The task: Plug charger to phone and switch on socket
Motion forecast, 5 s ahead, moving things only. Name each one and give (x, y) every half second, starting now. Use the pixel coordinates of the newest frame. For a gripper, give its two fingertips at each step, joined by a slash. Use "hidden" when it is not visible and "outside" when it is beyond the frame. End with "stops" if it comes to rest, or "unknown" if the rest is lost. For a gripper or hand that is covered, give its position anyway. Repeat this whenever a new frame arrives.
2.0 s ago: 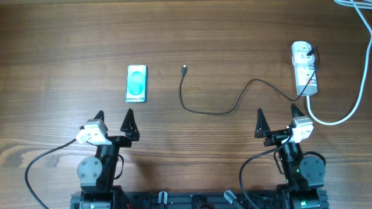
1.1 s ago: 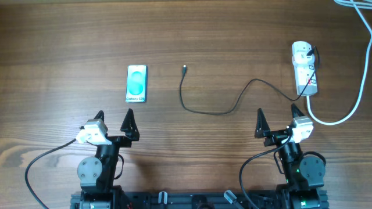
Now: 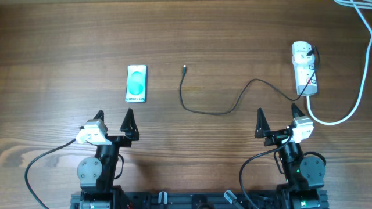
robot's left gripper: (102, 111)/(130, 109) (102, 110)/(129, 108) (99, 107)/(127, 105) (98, 91)/(127, 87) (101, 73)/(131, 67) (107, 67)/(136, 59) (121, 75)/(148, 75) (125, 80)/(150, 80) (126, 82)/(151, 82) (127, 81)/(150, 82) (129, 81)/(147, 81)
robot's right gripper: (260, 109)/(291, 104) (260, 109)/(293, 103) (260, 111)/(293, 104) (263, 100)/(297, 91) (253, 87)/(285, 77) (240, 70)/(267, 67) (237, 72)/(263, 69) (237, 72)/(263, 69) (237, 72)/(264, 69) stops

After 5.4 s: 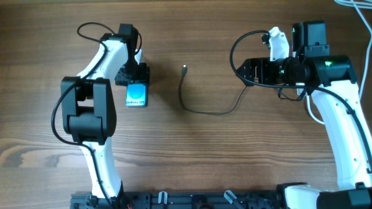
blue-screen Galaxy phone: (137, 87) (145, 80) (166, 73) (173, 59) (173, 55) (174, 52) (174, 52) (174, 56) (175, 60) (173, 64) (174, 66)
robot's left gripper: (129, 84)/(147, 84) (137, 77)/(154, 72) (161, 75)/(172, 63) (171, 64)/(173, 45) (173, 61)/(174, 40) (173, 61)/(174, 40) (173, 61)/(174, 40) (173, 61)/(174, 40) (175, 66)/(178, 46) (170, 73)/(175, 54) (174, 77)/(180, 59)
robot's right gripper: (237, 73)/(264, 70) (237, 73)/(264, 70) (237, 73)/(264, 70) (237, 73)/(264, 70) (237, 73)/(264, 70) (237, 73)/(264, 70) (237, 73)/(264, 70) (237, 73)/(264, 70) (233, 68)/(258, 67) (197, 65)/(221, 65) (171, 72)/(187, 73)

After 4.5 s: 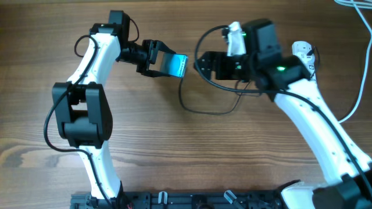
blue-screen Galaxy phone: (173, 64) (174, 66) (175, 67) (188, 63) (205, 55) (213, 32) (245, 33) (237, 42) (231, 42) (229, 41) (228, 40)
robot's left gripper: (170, 73)/(175, 55) (174, 77)/(180, 59) (174, 77)/(179, 59) (173, 76)/(180, 55) (174, 70)/(183, 50) (190, 45)/(196, 30) (194, 34)/(197, 16) (219, 42)/(228, 27) (225, 36)/(231, 27) (227, 35)/(230, 30) (227, 32)/(228, 31)
robot's right gripper: (194, 65)/(218, 66) (172, 71)/(186, 72) (174, 71)/(180, 71) (178, 70)/(179, 70) (211, 55)/(212, 56) (215, 31)/(216, 32) (250, 38)/(250, 39) (232, 48)/(232, 48) (230, 43)/(230, 44) (226, 45)/(226, 45) (225, 45)/(225, 45)

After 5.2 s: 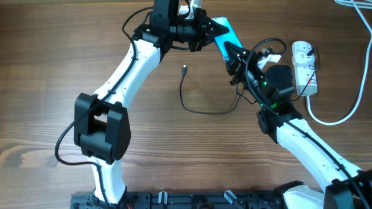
blue-screen Galaxy phone: (227, 39) (204, 42) (141, 51) (118, 40) (122, 39) (124, 39) (124, 39) (124, 40) stops
black charger cable: (241, 95) (241, 95) (241, 95) (241, 95) (241, 95) (241, 95) (241, 95) (246, 98) (247, 100) (246, 99) (245, 97)
robot's left gripper: (227, 32)/(227, 31) (200, 35)/(200, 35) (139, 44)/(139, 43) (110, 28)/(110, 28) (122, 30)/(122, 29) stops
robot's right gripper: (225, 45)/(225, 45) (220, 52)/(219, 66) (210, 90)/(220, 94) (204, 42)/(216, 43) (180, 63)/(188, 62) (181, 66)/(189, 66) (182, 72)/(182, 72) (196, 76)/(197, 76) (196, 80)/(199, 80) (194, 80)/(194, 80) (189, 60)/(190, 60)

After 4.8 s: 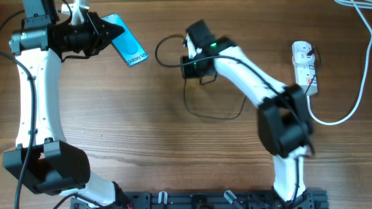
blue-screen Galaxy phone: (124, 40) (131, 40) (142, 38) (150, 37) (153, 39) (155, 39) (155, 38) (157, 38) (162, 55) (164, 69) (172, 85)
black charger cable: (244, 98) (247, 96) (237, 98) (231, 99) (231, 100) (231, 100) (231, 99) (232, 100) (234, 104) (235, 107) (238, 111)
robot's left gripper: (122, 31)/(123, 30) (131, 30)/(131, 30) (153, 22)/(153, 22) (154, 25)/(154, 25) (155, 27)/(155, 27) (160, 28)/(160, 28) (160, 27)/(160, 27) (163, 28)/(163, 28) (164, 44)/(164, 44) (162, 66)/(162, 66) (175, 79)/(175, 79)
robot's right gripper: (186, 71)/(186, 71) (192, 70)/(192, 70) (168, 89)/(168, 89) (165, 85)/(165, 85) (165, 85)/(165, 85) (166, 85)/(166, 85) (166, 83)/(166, 83) (167, 83)/(167, 83) (172, 81)/(176, 80) (189, 83)/(202, 83) (191, 83)/(205, 84)

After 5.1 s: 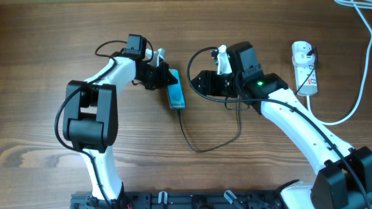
robot's left gripper: (176, 82)/(177, 82) (171, 86)/(178, 83) (157, 86)/(170, 82) (144, 82)/(162, 78) (123, 61)/(153, 56) stops
robot's right gripper: (192, 84)/(206, 85) (194, 84)/(208, 85) (194, 84)/(208, 85) (196, 90)/(215, 88) (242, 69)/(242, 69) (323, 52)/(323, 52) (326, 61)/(326, 61) (318, 66)/(318, 67) (315, 67)/(315, 67) stops

